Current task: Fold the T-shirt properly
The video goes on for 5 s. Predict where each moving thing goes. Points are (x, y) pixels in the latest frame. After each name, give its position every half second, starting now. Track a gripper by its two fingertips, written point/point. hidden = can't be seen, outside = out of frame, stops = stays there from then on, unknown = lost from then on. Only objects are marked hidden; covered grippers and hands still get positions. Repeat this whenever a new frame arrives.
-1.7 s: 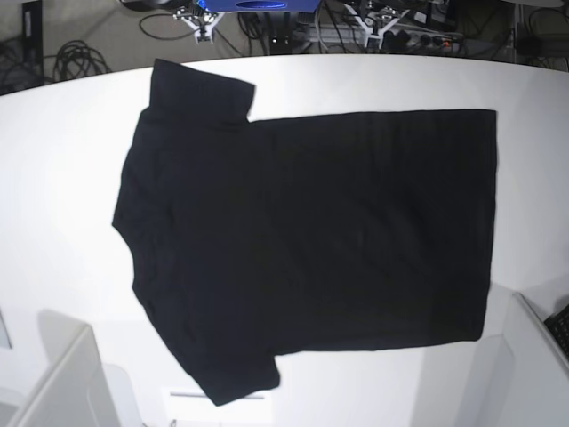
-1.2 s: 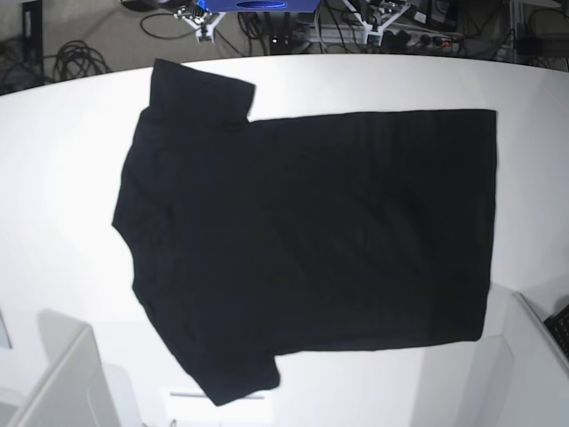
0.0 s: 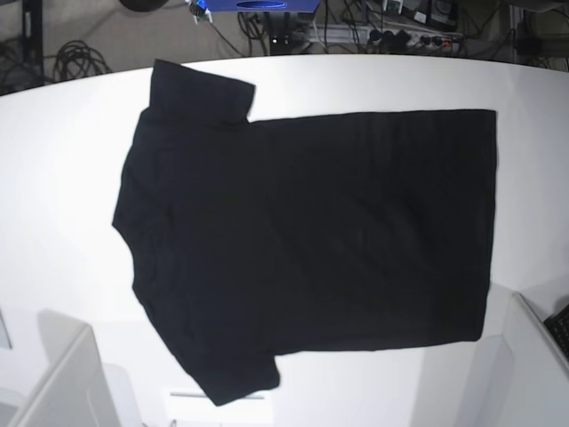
robot's left gripper: outside outside (450, 11)/(450, 11) (448, 47)/(447, 47) (479, 94)/(478, 94) (533, 114)/(502, 123) (521, 108)/(492, 120) (519, 112)/(492, 127) (507, 121)/(480, 137) (482, 131)/(468, 138) (473, 131)/(473, 132)
robot's right gripper: outside outside (124, 15)/(124, 15) (105, 88)/(105, 88) (143, 141)/(131, 134) (123, 143)/(104, 125) (158, 136)/(138, 120) (172, 129)/(152, 114) (166, 113)/(165, 113) stops

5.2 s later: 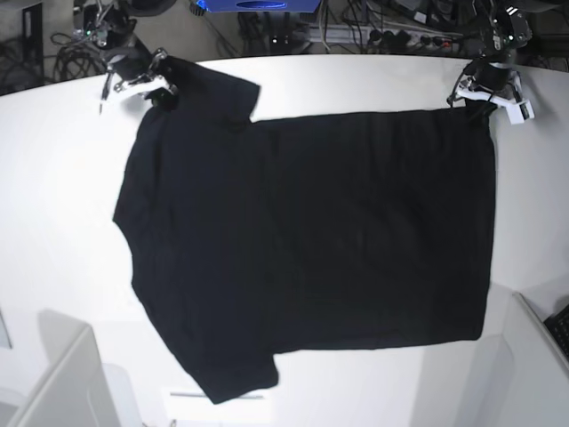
black T-shirt: (297, 230) (295, 209) (294, 202) (294, 206) (295, 219) (297, 227) (299, 236) (300, 243) stops
robot's left gripper: (474, 126)/(473, 127) (472, 104)/(472, 105) (473, 119)/(472, 119) (472, 136)/(471, 136) (477, 150)/(476, 150) (479, 162)/(478, 163) (484, 169)/(483, 169) (491, 179)/(490, 180) (493, 189)/(492, 189) (493, 188)/(493, 188) (497, 195)/(496, 195)
robot's right gripper: (165, 104)/(164, 103) (165, 77)/(164, 77) (159, 97)/(158, 96) (155, 136)/(154, 135) (160, 170)/(159, 170) (164, 190)/(164, 190) (166, 215)/(165, 215) (168, 227)/(168, 227) (163, 230)/(162, 230) (181, 240)/(181, 239) (173, 233)/(172, 233)

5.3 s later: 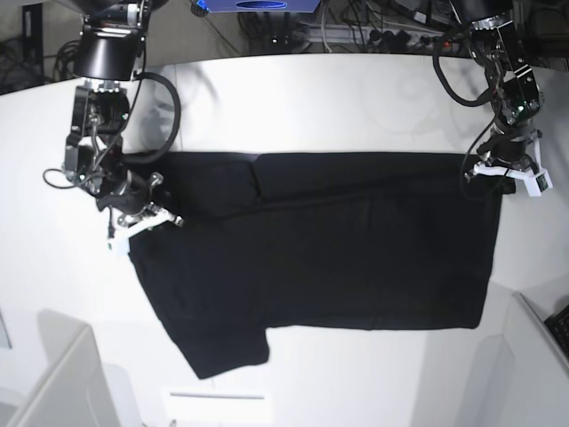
black T-shirt: (302, 247) (302, 247) (302, 247) (302, 247) (302, 247) (302, 247) (301, 247) (298, 241) (296, 228) (292, 211) (288, 195)
robot's left gripper: (498, 194)/(496, 196) (513, 220)/(496, 232) (537, 180)/(521, 194) (527, 147)/(507, 173) (511, 160)/(491, 186) (510, 170)/(491, 196) (485, 185)/(484, 186) (485, 178)/(484, 179) (485, 160)/(484, 161) (486, 141)/(484, 142) (485, 134)/(483, 135)
robot's right gripper: (171, 230)/(170, 230) (144, 233)/(135, 223) (110, 189)/(103, 175) (116, 163)/(112, 146) (116, 176)/(113, 156) (128, 184)/(122, 164) (127, 172)/(125, 167) (122, 167)/(121, 165) (118, 150)/(117, 149) (114, 134)/(113, 133) (97, 113)/(96, 112)

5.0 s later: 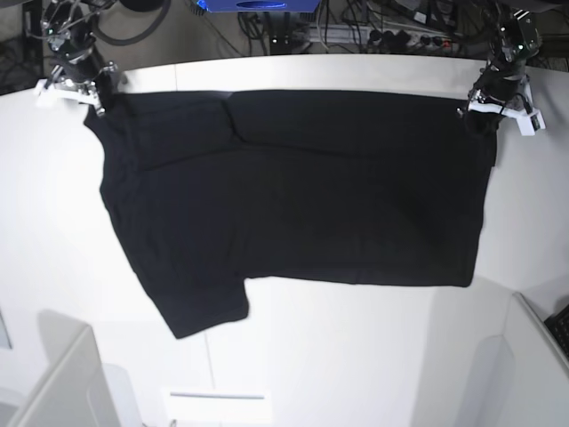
black T-shirt: (288, 195) (288, 182) (288, 169) stops
robot's left gripper: (485, 134)/(483, 135) (481, 108)/(480, 109) (481, 96)/(479, 96) (496, 92)/(469, 107) (567, 102)/(541, 127) outside/(543, 200) outside/(539, 259) (567, 270)/(528, 285) (545, 291)/(506, 301) (533, 280)/(493, 284) (532, 268)/(492, 271)
robot's right gripper: (97, 113)/(96, 112) (94, 105)/(94, 103) (95, 95)/(95, 94) (95, 101)/(90, 87) (56, 106)/(51, 91) (66, 184)/(55, 172) (111, 247)/(95, 238) (138, 294)/(122, 285) (144, 317)/(118, 304) (168, 322)/(142, 311) (171, 303)/(146, 291)

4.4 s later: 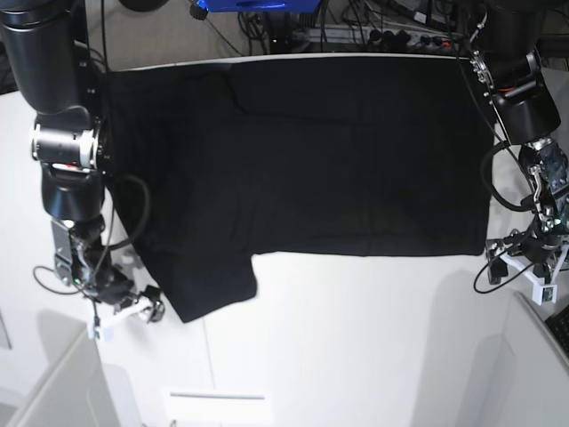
robot's left gripper: (532, 280)/(492, 284) (532, 270)/(492, 273) (531, 266)/(491, 268) (531, 266)/(491, 268) (525, 254)/(487, 257) (505, 248)/(464, 253) (495, 248)/(455, 255) (488, 250)/(448, 255) (460, 254)/(452, 255) (456, 255)/(455, 256) (466, 263)/(465, 263)
robot's right gripper: (158, 324)/(133, 312) (170, 305)/(145, 292) (179, 296)/(152, 288) (183, 293)/(163, 288) (174, 287)/(173, 287) (174, 287)/(173, 287) (174, 287)/(174, 287) (175, 286)/(174, 286) (174, 284)/(173, 284) (177, 284)/(176, 284) (158, 284)/(157, 284)

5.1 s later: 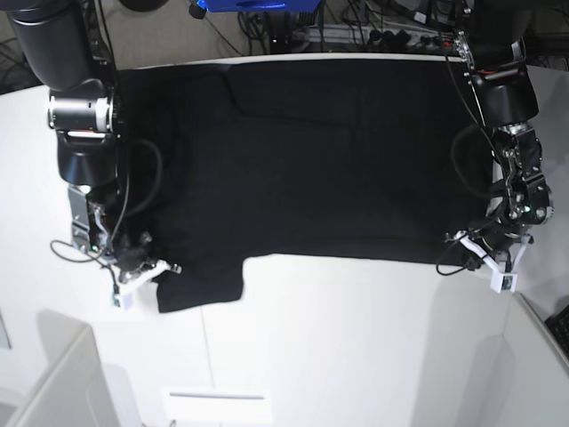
black T-shirt: (288, 169) (288, 166) (288, 162) (290, 156) (291, 146) (291, 137) (291, 128) (291, 122) (293, 119) stops
robot's left gripper: (467, 267)/(465, 267) (467, 254)/(465, 254) (466, 246)/(464, 245) (482, 237)/(480, 237) (481, 221)/(480, 221) (478, 200)/(476, 200) (475, 180)/(474, 180) (472, 167)/(470, 166) (481, 149)/(480, 149) (477, 129)/(476, 129) (487, 128)/(469, 125)
robot's right gripper: (160, 283)/(160, 283) (157, 286)/(156, 286) (141, 277)/(141, 277) (126, 263)/(125, 263) (115, 239)/(114, 239) (113, 219)/(112, 219) (107, 209)/(106, 209) (110, 189)/(109, 189) (102, 169)/(101, 168) (114, 146)/(113, 146) (122, 130)/(109, 127)

